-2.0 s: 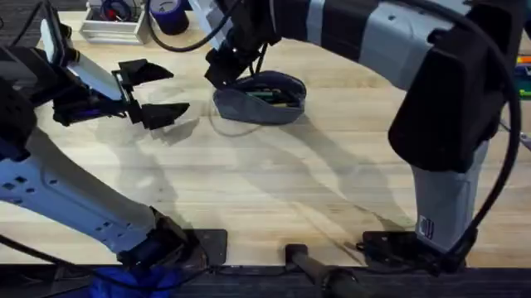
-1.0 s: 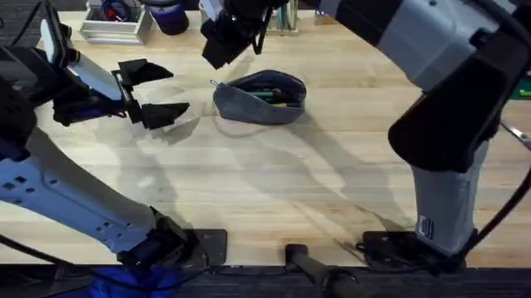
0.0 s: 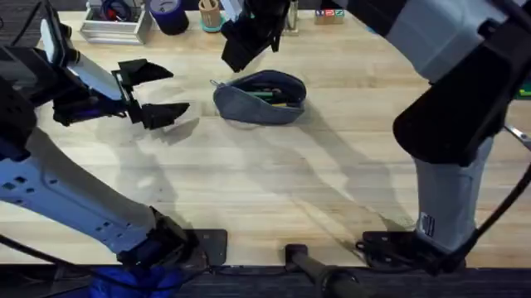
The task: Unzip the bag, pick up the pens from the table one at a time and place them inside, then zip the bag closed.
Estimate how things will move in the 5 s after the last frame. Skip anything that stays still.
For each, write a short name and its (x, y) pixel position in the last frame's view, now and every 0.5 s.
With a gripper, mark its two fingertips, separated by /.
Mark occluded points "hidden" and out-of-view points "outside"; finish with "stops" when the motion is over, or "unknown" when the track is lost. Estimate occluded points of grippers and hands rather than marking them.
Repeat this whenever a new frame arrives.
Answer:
robot's right gripper: (237, 67)/(238, 66) (225, 74)/(254, 50) (222, 71)/(253, 43) (211, 63)/(241, 34) (203, 71)/(231, 43) (206, 81)/(231, 56) (204, 85)/(228, 61) (210, 89)/(228, 71) (215, 87)/(225, 77) (218, 82)/(219, 82) (219, 82)/(219, 82)

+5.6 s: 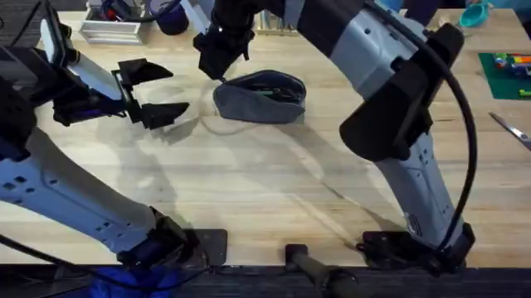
robot's left gripper: (172, 74)/(186, 100) (171, 70)/(185, 95) (189, 68)/(201, 94) (215, 73)/(222, 99) (219, 77)/(224, 97) (221, 87)/(221, 87) stops
robot's right gripper: (216, 73)/(216, 73) (216, 72)/(216, 72) (216, 72)/(216, 72) (216, 72)/(216, 72) (216, 72)/(216, 72) (216, 72)/(216, 72) (219, 75)/(219, 75) (232, 71)/(232, 71) (235, 70)/(235, 70) (228, 62)/(228, 62) (230, 63)/(230, 63)

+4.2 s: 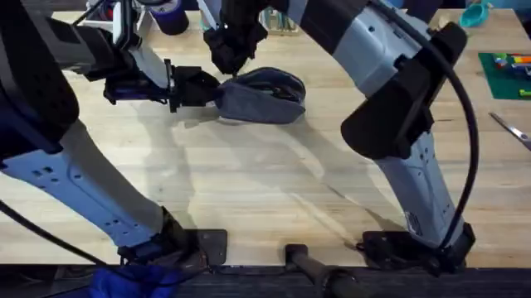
robot's right gripper: (233, 67)/(233, 67) (228, 62)/(228, 62) (231, 64)/(231, 64) (239, 72)/(239, 72) (240, 67)/(240, 67) (247, 65)/(247, 65) (255, 63)/(255, 63) (264, 57)/(264, 57) (286, 39)/(286, 39) (288, 36)/(288, 36) (281, 62)/(316, 47)

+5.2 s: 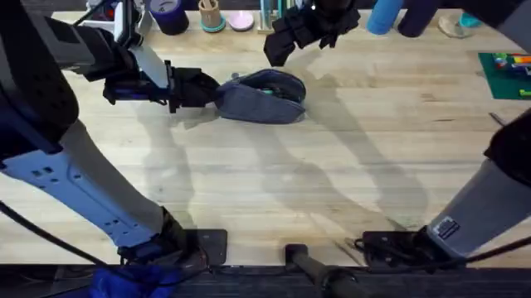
robot's right gripper: (282, 60)/(319, 44) (251, 62)/(290, 38) (224, 37)/(272, 19) (213, 51)/(256, 34) (215, 69)/(254, 53) (219, 77)/(252, 63) (223, 82)/(251, 71) (226, 79)/(239, 74) (231, 78)/(231, 78) (237, 71)/(237, 71) (238, 72)/(238, 72)

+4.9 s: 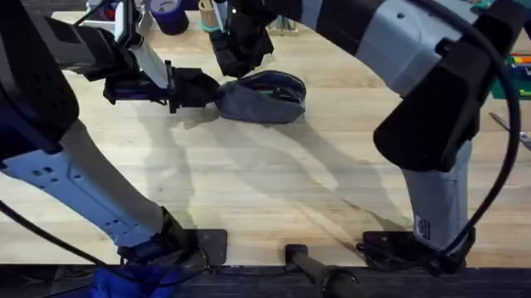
robot's right gripper: (239, 72)/(239, 72) (246, 73)/(246, 73) (253, 77)/(253, 76) (261, 76)/(262, 75) (264, 77)/(264, 77) (288, 78)/(288, 78) (309, 84)/(309, 84) (321, 95)/(321, 95) (321, 102)/(321, 102) (327, 102)/(327, 102) (339, 103)/(351, 103)

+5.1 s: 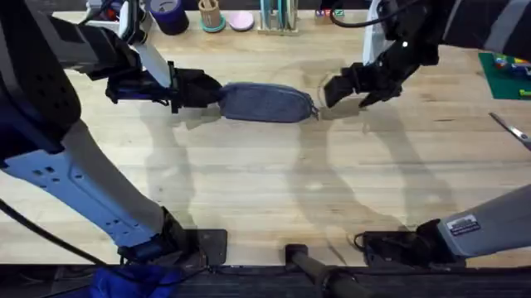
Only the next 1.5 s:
robot's left gripper: (224, 90)/(224, 90) (224, 90)/(224, 90) (223, 88)/(224, 95) (220, 81)/(226, 104)
robot's right gripper: (332, 104)/(359, 103) (330, 104)/(362, 103) (337, 85)/(372, 84) (343, 67)/(381, 66)

